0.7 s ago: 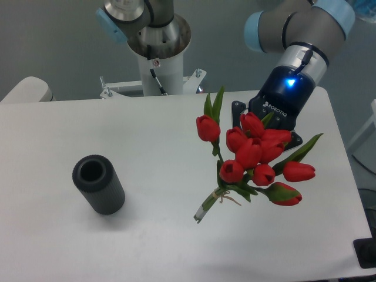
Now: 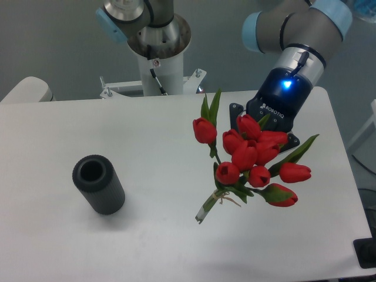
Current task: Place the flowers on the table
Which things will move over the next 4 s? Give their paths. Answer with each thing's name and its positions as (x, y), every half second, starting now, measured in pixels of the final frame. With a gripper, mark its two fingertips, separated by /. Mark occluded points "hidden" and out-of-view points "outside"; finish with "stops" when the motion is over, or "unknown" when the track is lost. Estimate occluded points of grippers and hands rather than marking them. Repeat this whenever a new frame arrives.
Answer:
red tulip bouquet: (252, 160) (238, 173) (225, 185) (212, 195) (206, 200) (201, 208) (200, 219) stops
gripper: (237, 172)/(230, 168) (250, 173)/(243, 170) (234, 186)/(228, 185) (225, 184)/(220, 182) (218, 188)/(214, 186) (209, 197)/(206, 195) (221, 207)/(200, 190) (233, 216)/(206, 195) (273, 185)/(245, 161)

